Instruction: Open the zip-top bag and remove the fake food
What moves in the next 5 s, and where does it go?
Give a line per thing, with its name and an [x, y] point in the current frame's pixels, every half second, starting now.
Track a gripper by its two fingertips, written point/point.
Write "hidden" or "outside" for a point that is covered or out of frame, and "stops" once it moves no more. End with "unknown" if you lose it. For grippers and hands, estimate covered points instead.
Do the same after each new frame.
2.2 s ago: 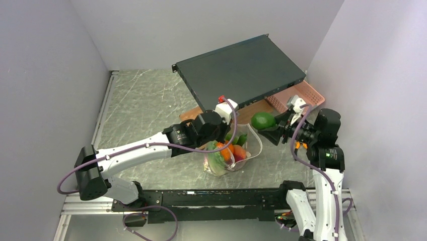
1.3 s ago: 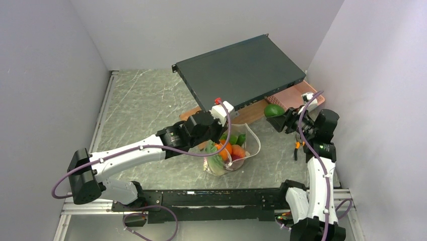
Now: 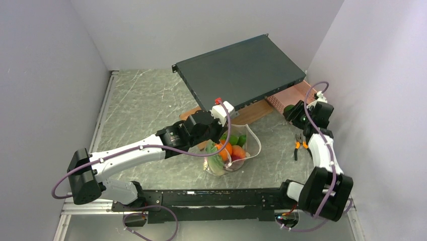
green avocado: [291, 111] [294, 105] [295, 103] [289, 102] [282, 94] [291, 97] [286, 98] [282, 100] stops
robot's right gripper: [285, 113]/[293, 118] [290, 104]/[299, 108] [292, 105]/[300, 108] [289, 106]/[300, 110] [289, 107]/[301, 111] [278, 116]/[289, 115] [268, 132]/[276, 122] [259, 142]/[262, 125] [245, 146]/[245, 136] [238, 153]/[237, 148] [238, 163]/[235, 158]

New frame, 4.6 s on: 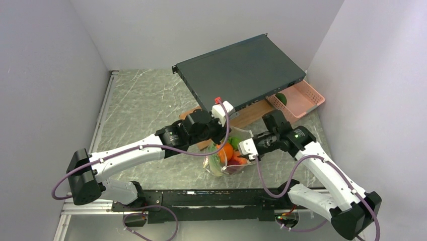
purple sweet potato: [232, 166] [232, 166] [232, 167] [231, 167] [230, 168] [230, 168] [230, 165] [231, 158] [236, 152] [242, 148] [250, 139]
orange: [225, 152] [225, 152] [225, 153] [225, 154] [224, 154] [224, 154] [223, 151] [224, 145] stops
robot's right gripper: [238, 156]/[236, 152] [239, 165]/[235, 159] [239, 170]/[233, 161] [240, 174]/[232, 164] [237, 174]/[230, 166] [235, 173]/[230, 166] [233, 174]/[229, 167] [236, 160]/[234, 152] [240, 155]/[239, 147] [248, 151]/[247, 143] [255, 144]/[256, 136]

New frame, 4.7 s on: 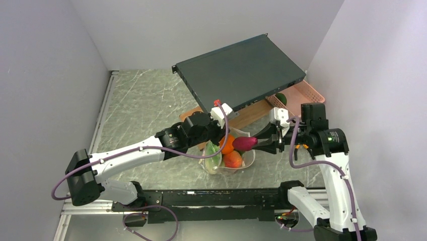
purple sweet potato: [246, 143] [254, 134] [261, 128] [271, 120] [284, 109] [293, 102] [294, 107] [294, 112] stops
robot's right gripper: [252, 146]/[252, 138] [259, 138]/[261, 131] [265, 128]/[268, 123] [272, 120]/[276, 119] [288, 106]/[293, 109] [298, 98]/[301, 102] [296, 99]/[301, 106] [294, 99]/[305, 108] [283, 107]/[295, 106] [270, 127]/[279, 116] [262, 142]/[267, 124]

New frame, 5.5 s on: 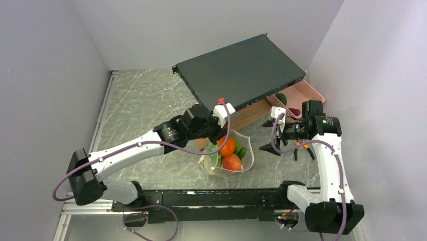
orange: [226, 146] [226, 147] [227, 148] [227, 148] [228, 147] [228, 146] [228, 147] [230, 149] [235, 150] [244, 143] [251, 135]
green leafy lettuce: [212, 158] [212, 159] [213, 159] [213, 159] [215, 160] [215, 160] [217, 159] [219, 157] stops
robot's right gripper: [259, 148]/[262, 127] [250, 150]/[250, 126] [242, 150]/[240, 137] [229, 156]/[225, 144] [229, 157]/[224, 140] [228, 157]/[223, 139] [229, 154]/[225, 139] [232, 157]/[228, 141] [238, 160]/[233, 142] [244, 154]/[243, 136] [249, 141]/[254, 126]

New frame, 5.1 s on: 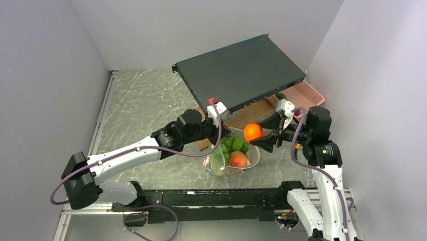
orange: [254, 133] [260, 128] [265, 126] [271, 120] [278, 116] [284, 108] [288, 102] [291, 98] stops
robot's right gripper: [251, 139]/[255, 125] [257, 130]/[263, 120] [261, 125]/[268, 120] [267, 115]/[276, 116] [274, 110]/[283, 115] [281, 101]/[290, 107] [286, 95]/[294, 103] [288, 91]/[297, 99] [290, 89]/[299, 97] stops

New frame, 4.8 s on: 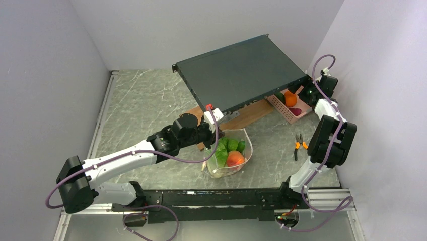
orange: [290, 99] [299, 94] stops
robot's right gripper: [289, 89]/[301, 97] [290, 89]/[301, 98] [288, 95]/[301, 103] [284, 105]/[297, 111] [276, 115]/[289, 117] [263, 132]/[271, 120] [246, 147]/[247, 129] [238, 153]/[236, 140] [234, 158]/[233, 148] [235, 163]/[235, 149] [234, 167]/[233, 149]

